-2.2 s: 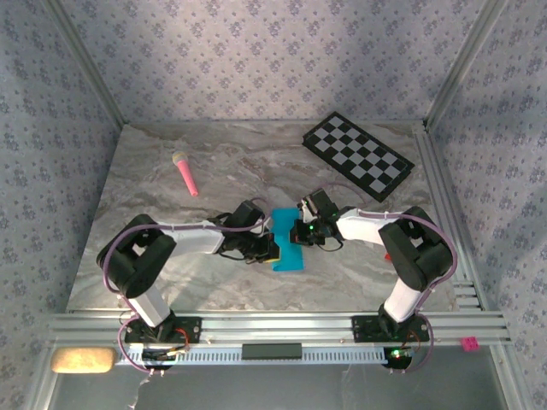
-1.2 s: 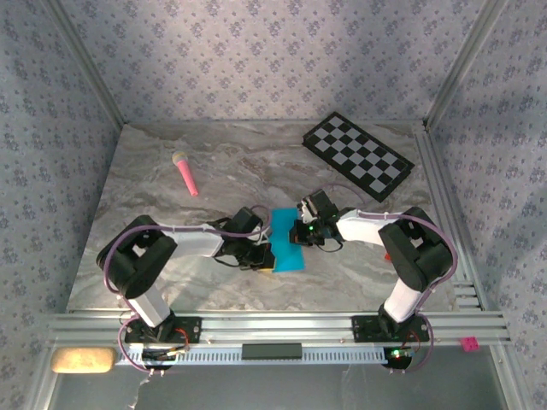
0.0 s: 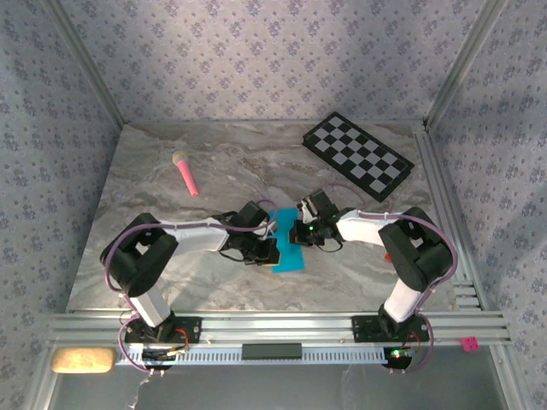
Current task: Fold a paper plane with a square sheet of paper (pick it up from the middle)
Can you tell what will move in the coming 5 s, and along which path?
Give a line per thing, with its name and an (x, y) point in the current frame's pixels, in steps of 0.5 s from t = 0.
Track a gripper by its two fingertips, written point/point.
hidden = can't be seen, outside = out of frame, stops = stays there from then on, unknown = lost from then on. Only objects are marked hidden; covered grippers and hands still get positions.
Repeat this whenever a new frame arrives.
robot's left gripper: (278, 263)/(278, 263) (269, 276)/(270, 276) (269, 233)/(269, 233) (274, 230)/(275, 230) (272, 229)/(273, 229) (273, 223)/(273, 222) (272, 220)/(272, 220) (269, 216)/(270, 216) (268, 211)/(269, 211) (267, 209)/(267, 209) (264, 204)/(264, 204)

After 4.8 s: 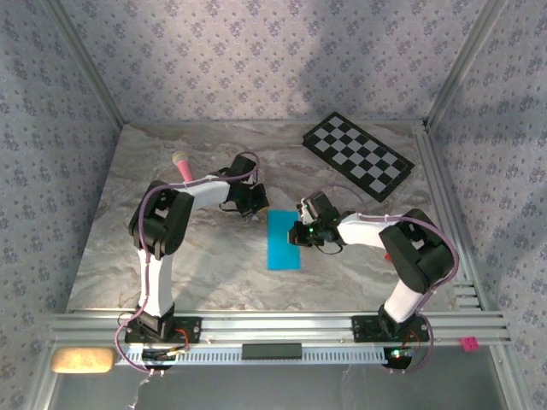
robot's left gripper: (265, 207)/(266, 207) (273, 202)/(273, 202) (275, 218)/(276, 218) (273, 214)/(274, 213) (268, 210)/(270, 209) (269, 205)/(271, 204) (271, 229)/(273, 229) (269, 228)/(272, 227) (275, 244)/(277, 243) (270, 248)/(272, 247) (279, 257)/(282, 256)

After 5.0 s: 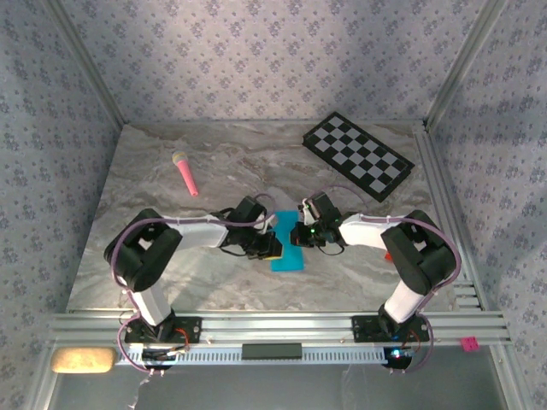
robot's left gripper: (279, 256)/(282, 255) (272, 264)/(274, 263) (258, 243)/(261, 242) (278, 220)/(281, 219) (285, 221)/(288, 220) (281, 227)/(283, 226) (280, 225)/(282, 225) (280, 226)/(282, 225) (279, 225)/(282, 225) (279, 225)/(282, 224) (271, 217)/(283, 216)
robot's right gripper: (293, 241)/(293, 241) (294, 242)/(294, 242) (295, 243)/(297, 243) (307, 243)/(314, 246) (307, 258)/(313, 261) (303, 265)/(311, 269) (296, 257)/(303, 262) (293, 254)/(299, 258) (293, 245)/(298, 248) stops

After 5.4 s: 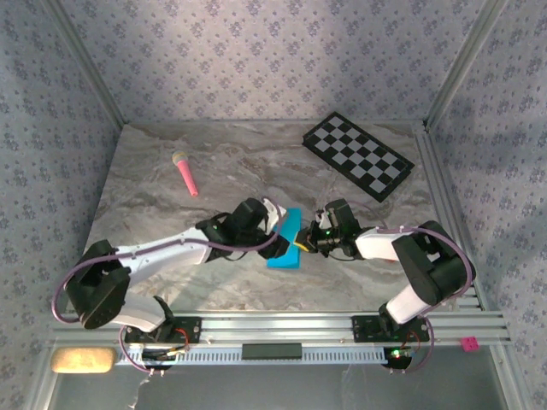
robot's left gripper: (276, 237)/(286, 244) (280, 259)/(291, 273) (284, 255)/(293, 266) (288, 258)/(291, 261) (290, 260)/(290, 260) (291, 253)/(292, 253) (293, 255)/(293, 255) (292, 255)/(292, 255) (287, 252)/(287, 252) (280, 254)/(280, 254) (279, 251)/(279, 251)
robot's right gripper: (294, 241)/(295, 242) (293, 240)/(294, 240) (293, 239)/(294, 240) (293, 238)/(294, 239) (299, 234)/(303, 238) (319, 234)/(326, 239) (312, 254)/(313, 254) (299, 253)/(300, 253) stops

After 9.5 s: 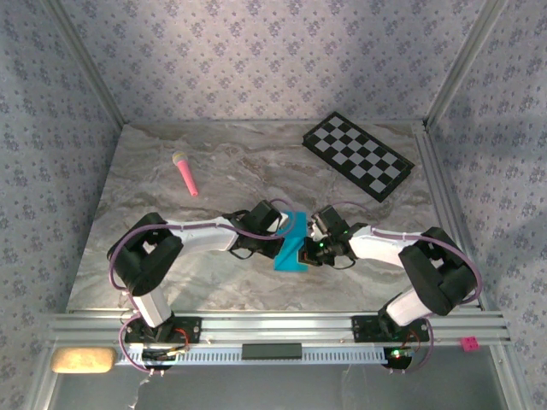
robot's right gripper: (300, 260)/(300, 260) (300, 260)/(300, 260) (300, 260)/(300, 260) (300, 260)/(301, 260) (300, 260)/(301, 260) (300, 260)/(301, 260) (300, 260)/(301, 260) (299, 246)/(299, 246) (288, 242)/(288, 242) (290, 246)/(291, 247) (294, 241)/(294, 241)

